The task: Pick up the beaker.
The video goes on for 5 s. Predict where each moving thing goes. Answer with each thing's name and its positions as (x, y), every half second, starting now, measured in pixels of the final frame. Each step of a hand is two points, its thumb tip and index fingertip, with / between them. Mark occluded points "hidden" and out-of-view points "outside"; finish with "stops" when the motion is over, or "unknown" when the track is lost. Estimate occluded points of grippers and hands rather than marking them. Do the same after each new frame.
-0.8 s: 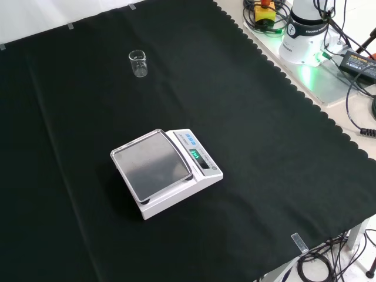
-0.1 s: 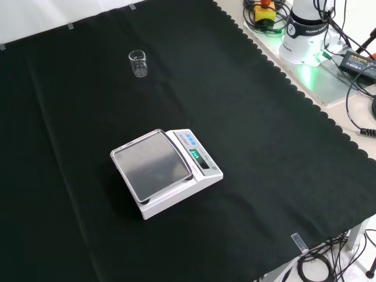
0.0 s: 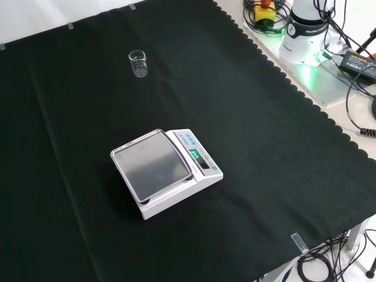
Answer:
white robot hand: outside outside outside outside (156, 30)/(112, 15) (152, 37)/(110, 22) (146, 46)/(108, 31) (144, 50)/(110, 36) (143, 53)/(112, 40) (145, 60)/(115, 47) (146, 66)/(118, 54)

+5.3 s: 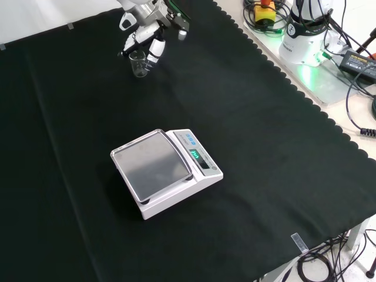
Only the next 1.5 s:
white robot hand: (146, 69)/(120, 57) (148, 69)/(125, 60) (149, 70)/(130, 63) (147, 66)/(128, 58)

